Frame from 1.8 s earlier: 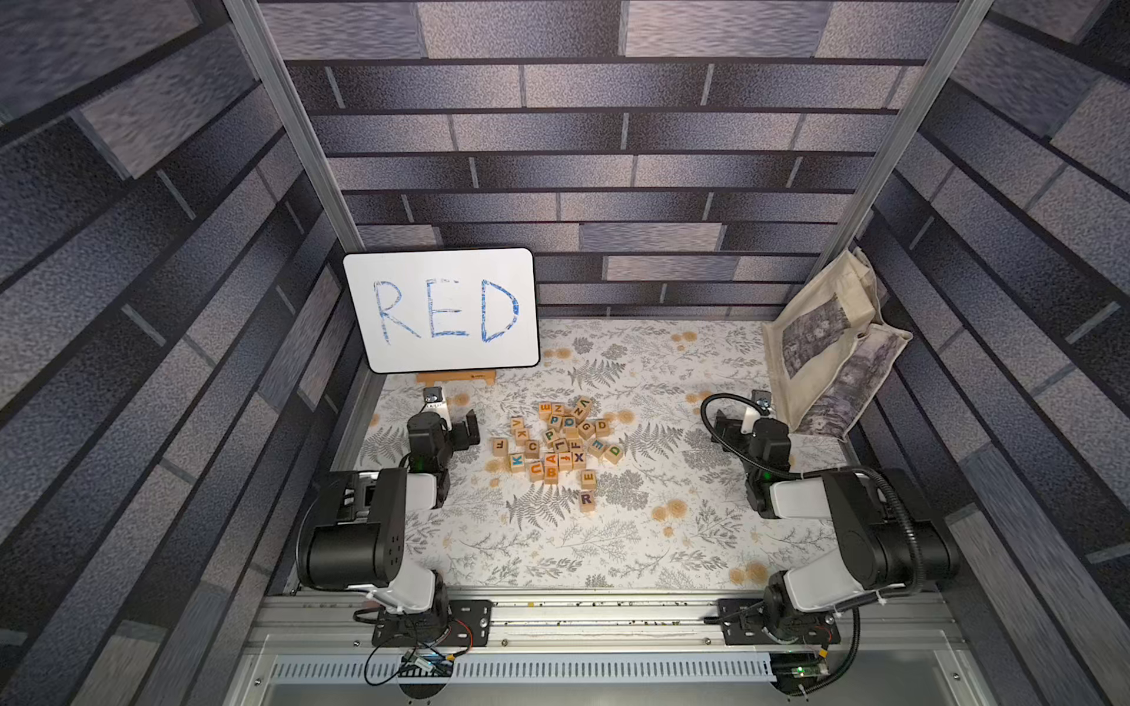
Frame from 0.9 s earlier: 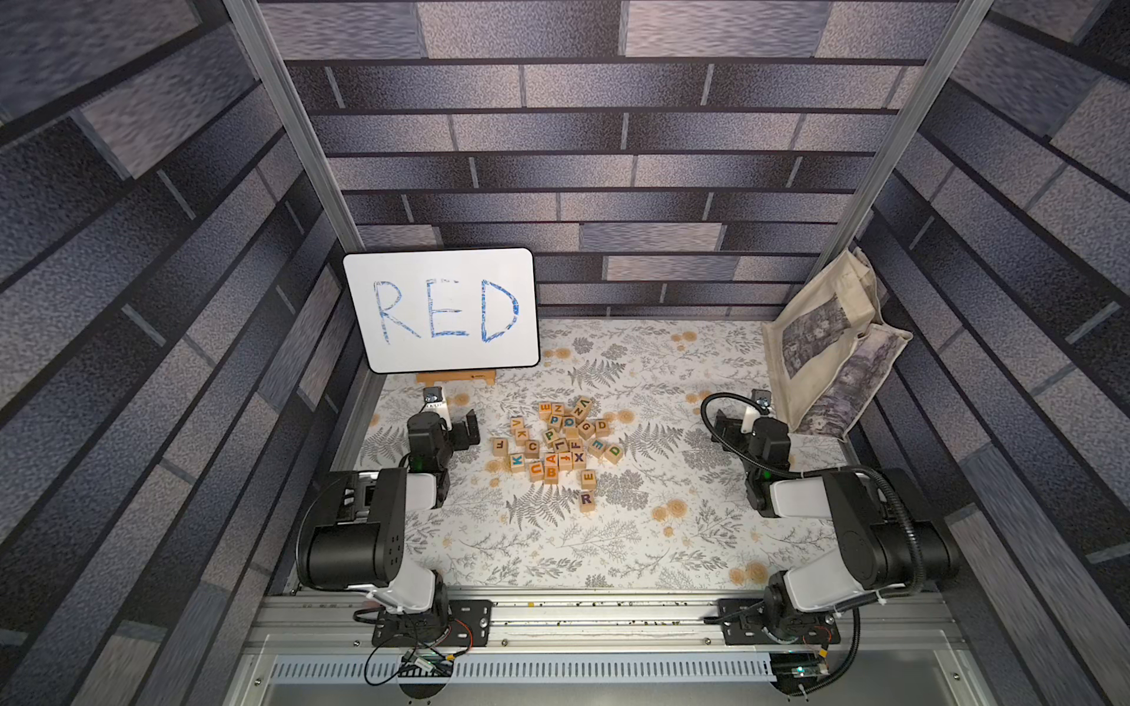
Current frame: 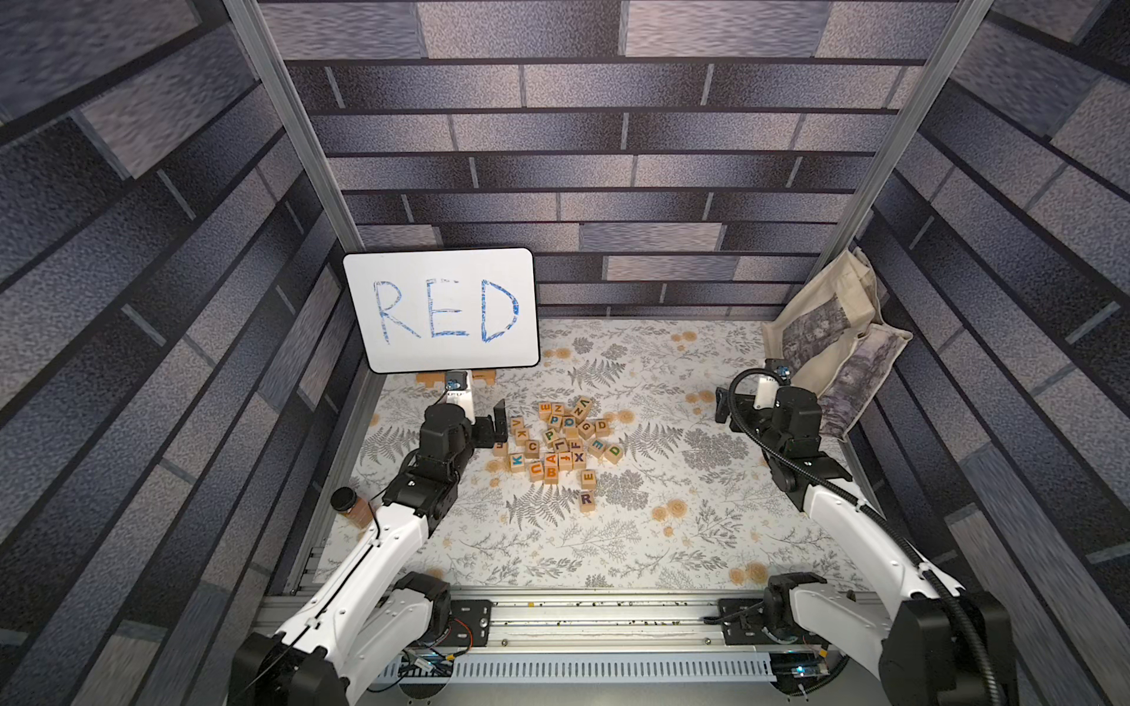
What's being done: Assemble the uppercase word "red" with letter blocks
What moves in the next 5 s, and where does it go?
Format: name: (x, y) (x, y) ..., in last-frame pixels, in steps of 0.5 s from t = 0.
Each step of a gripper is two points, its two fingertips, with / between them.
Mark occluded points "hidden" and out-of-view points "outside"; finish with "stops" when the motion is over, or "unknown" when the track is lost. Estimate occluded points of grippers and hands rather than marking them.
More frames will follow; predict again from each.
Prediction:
robot's left gripper: (455, 402)/(502, 403) (467, 428)/(515, 424) (471, 461)/(521, 452) (502, 468)/(549, 463) (524, 478)/(572, 477) (536, 494)/(585, 490) (550, 498)/(584, 491) (568, 498)/(596, 492) (575, 502)/(597, 497) (582, 505)/(596, 502) (586, 497)/(601, 494)
robot's right gripper: (716, 390)/(760, 394) (707, 411)/(748, 417) (694, 447)/(735, 451) (674, 467)/(716, 466) (647, 467)/(689, 461) (638, 473)/(679, 467) (639, 478)/(681, 471) (648, 485)/(689, 477) (658, 493)/(699, 485) (667, 495)/(708, 488) (670, 494)/(712, 489)

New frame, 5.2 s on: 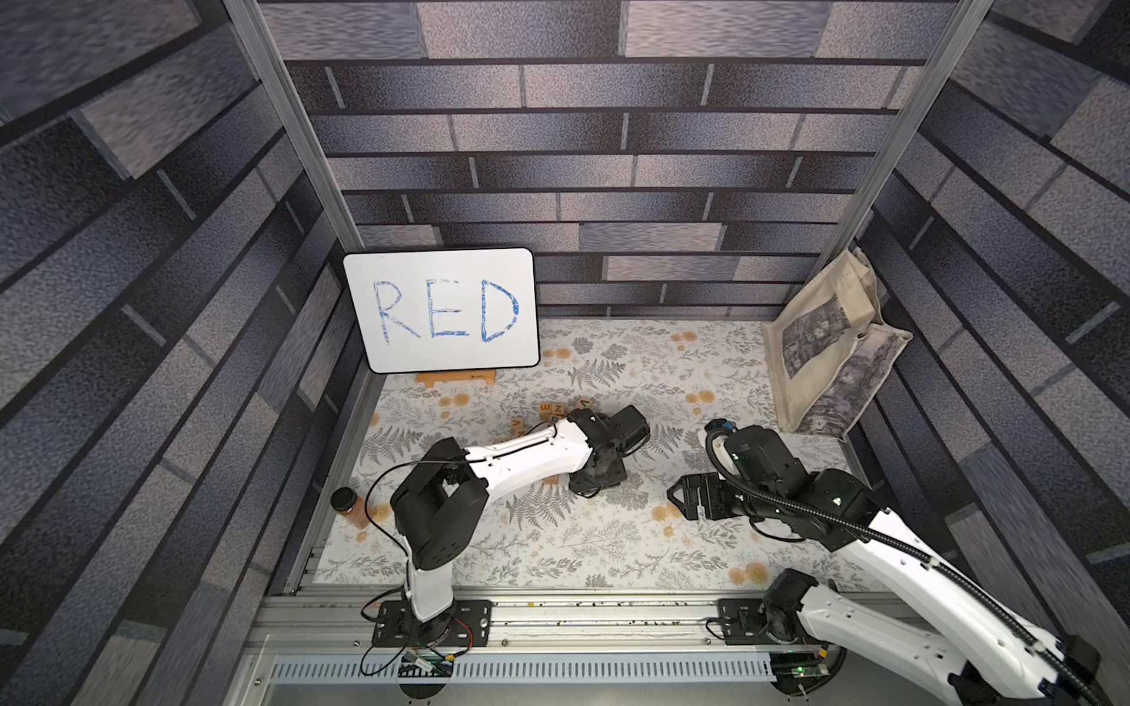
robot's left gripper: (590, 485)/(605, 481) (608, 449)/(623, 445) (629, 422)/(644, 419) (639, 418)/(653, 415) (646, 421)/(660, 420) (655, 425)/(669, 424) (655, 434)/(669, 433) (655, 436)/(674, 436) (645, 437)/(684, 435) (642, 417)/(686, 414) (617, 412)/(664, 409)
robot's right gripper: (669, 494)/(711, 489) (666, 475)/(708, 472) (675, 459)/(717, 456) (688, 459)/(731, 458) (696, 460)/(740, 459) (702, 465)/(745, 464) (705, 469)/(749, 468) (705, 471)/(750, 470) (705, 474)/(749, 473) (695, 469)/(737, 471) (684, 466)/(722, 474)

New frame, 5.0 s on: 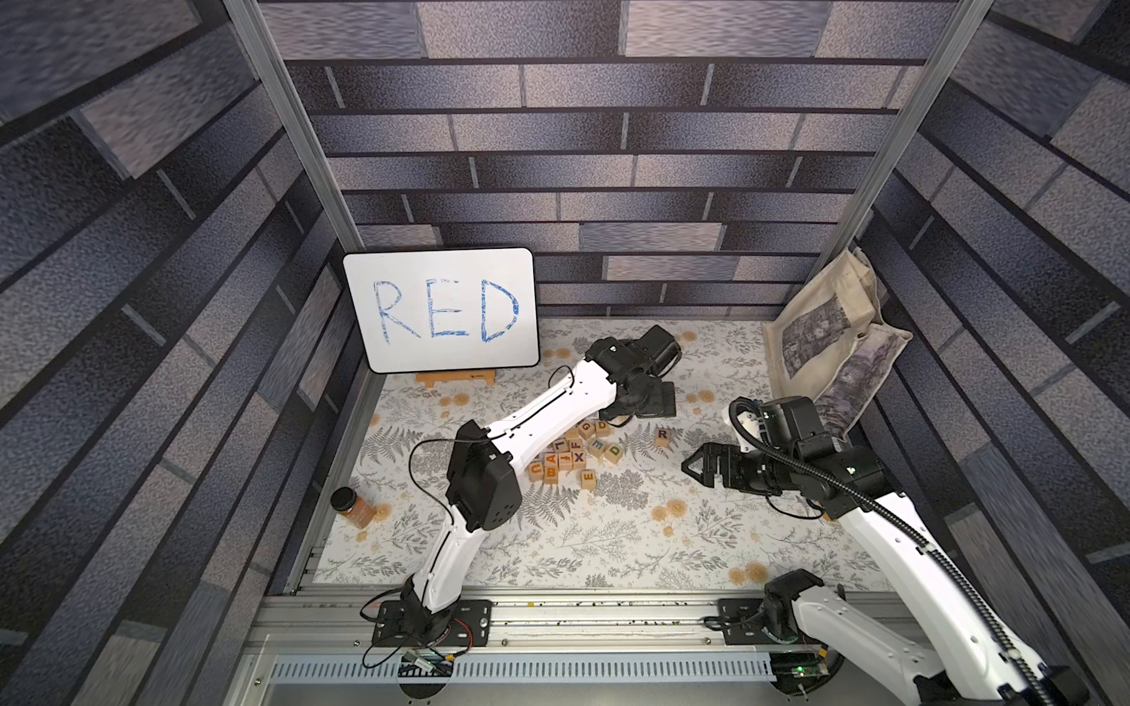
robot's left gripper: (617, 412)/(664, 409) (571, 437)/(619, 428) (536, 461)/(584, 448) (507, 484)/(555, 467) (484, 503)/(532, 483) (469, 515)/(518, 493) (456, 521)/(505, 498) (450, 526)/(499, 501) (448, 526)/(497, 500) (451, 520)/(501, 496) (463, 508)/(512, 488)
robot's right gripper: (684, 466)/(722, 474) (674, 459)/(709, 470) (648, 464)/(685, 471) (623, 464)/(662, 468) (598, 458)/(639, 458) (581, 464)/(616, 463) (576, 475)/(603, 473) (580, 485)/(599, 484) (582, 484)/(595, 484) (590, 483)/(603, 483) (597, 466)/(609, 468)

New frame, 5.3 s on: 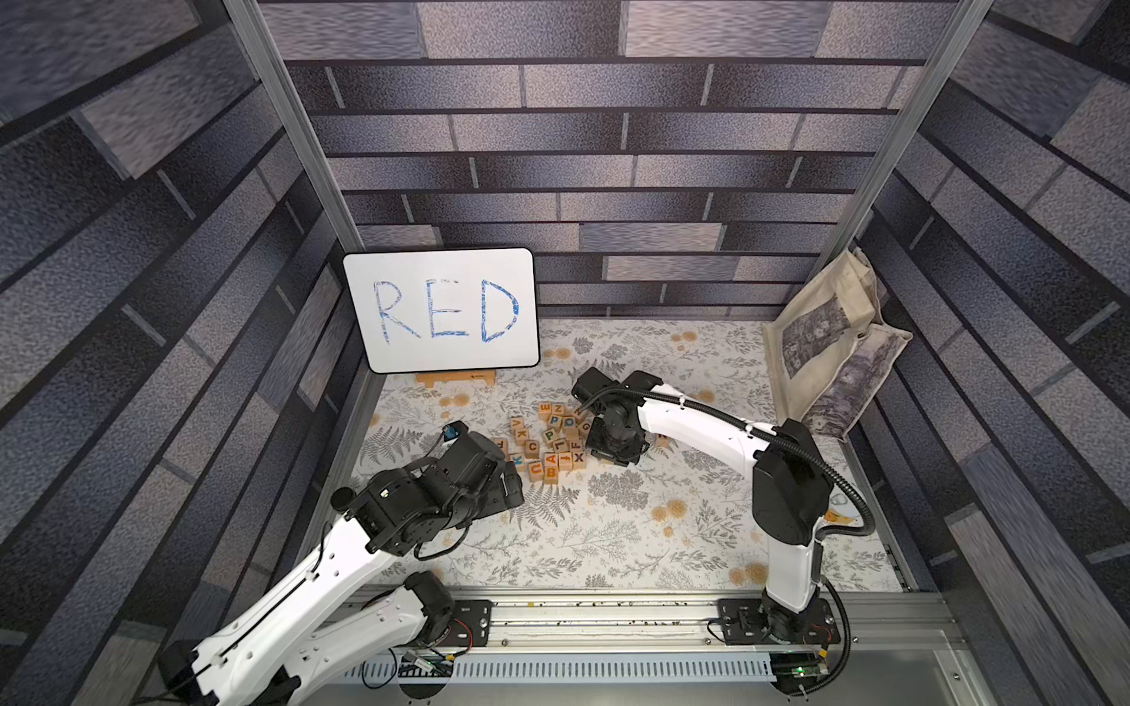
robot's left gripper: (470, 500)/(520, 483) (487, 484)/(537, 474) (511, 467)/(560, 466) (539, 445)/(585, 450) (563, 441)/(606, 449) (582, 443)/(624, 453) (591, 442)/(632, 453) stops
robot's right gripper: (603, 456)/(615, 460) (616, 445)/(627, 452) (629, 432)/(637, 442) (644, 426)/(649, 437) (665, 429)/(669, 440) (683, 427)/(687, 439) (693, 428)/(696, 439) (693, 431)/(696, 442) (689, 421)/(698, 452) (683, 422)/(709, 456) (676, 421)/(713, 442)

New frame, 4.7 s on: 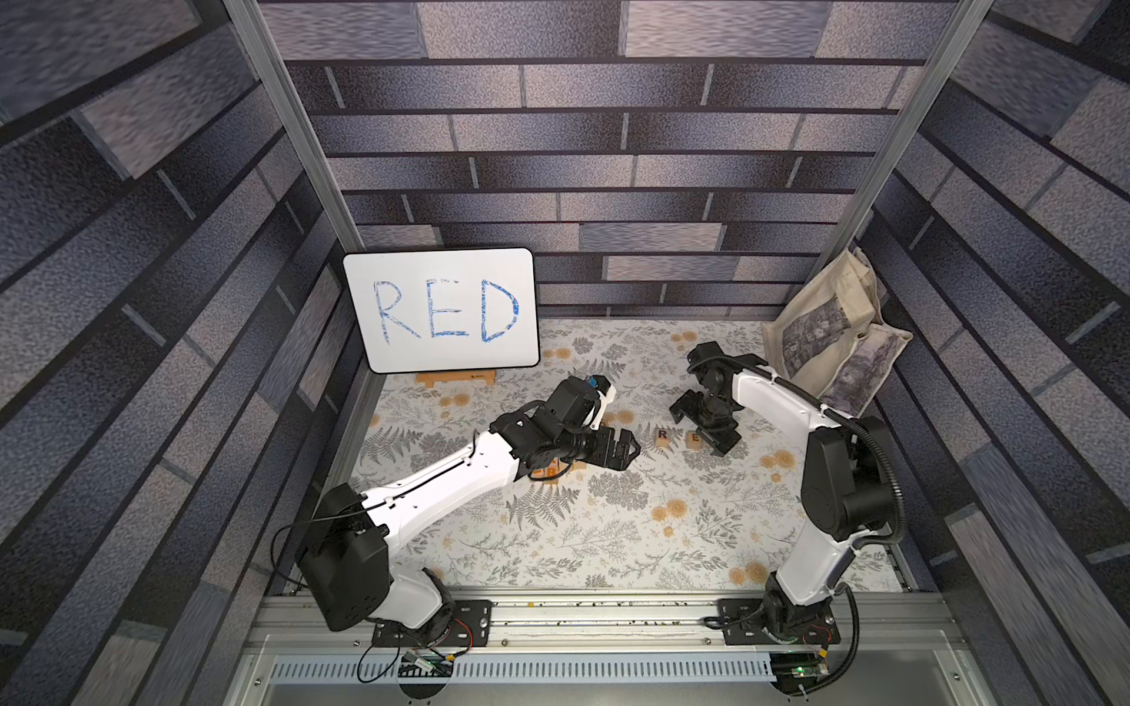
robot's right gripper: (681, 422)/(713, 452) (674, 422)/(710, 436) (688, 439)/(710, 443) (693, 445)/(705, 447) (692, 447)/(704, 450) (686, 447)/(698, 450) (682, 441)/(694, 444) (678, 442)/(690, 446) stops

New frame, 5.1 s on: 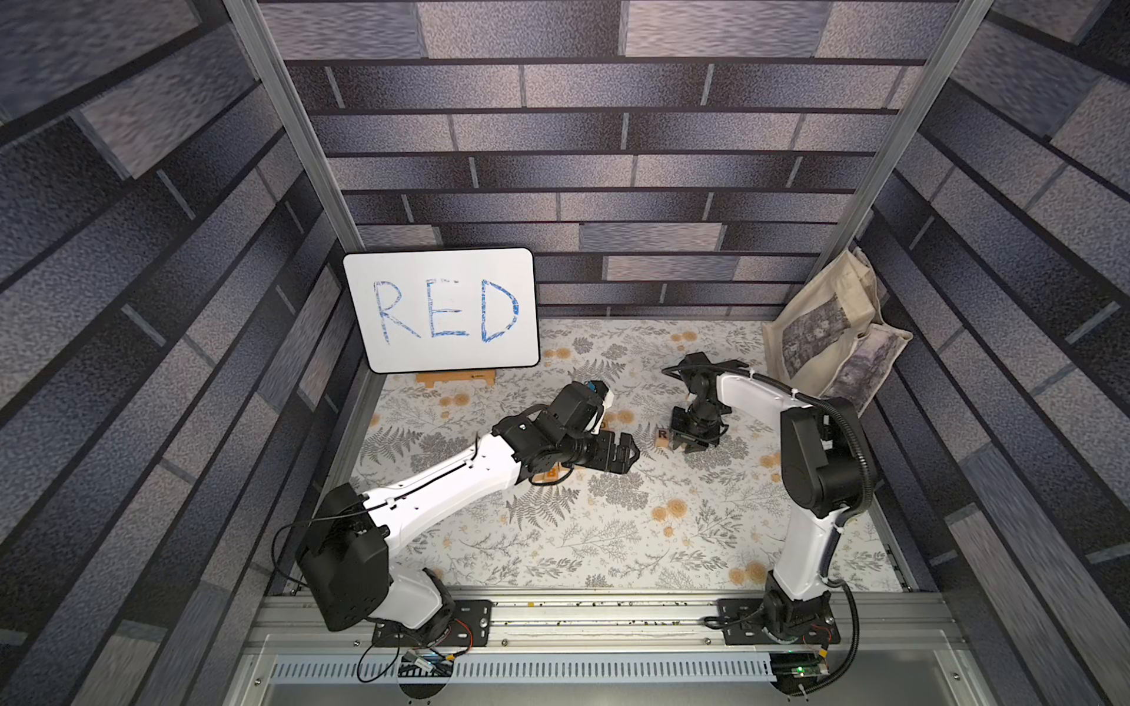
robot's left gripper: (597, 449)/(639, 456) (597, 450)/(638, 457) (597, 450)/(639, 456) (595, 451)/(637, 458) (593, 452)/(634, 459) (590, 456)/(632, 462) (590, 455)/(631, 461) (590, 455)/(632, 461) (590, 456)/(632, 461) (588, 454)/(630, 459) (568, 455)/(610, 460)
robot's right gripper: (674, 448)/(685, 451) (683, 454)/(702, 457) (677, 435)/(697, 436) (680, 444)/(691, 444) (679, 453)/(692, 455) (676, 440)/(688, 442) (677, 448)/(690, 450) (675, 445)/(688, 447) (674, 435)/(691, 437) (663, 412)/(689, 416) (629, 419)/(668, 418)

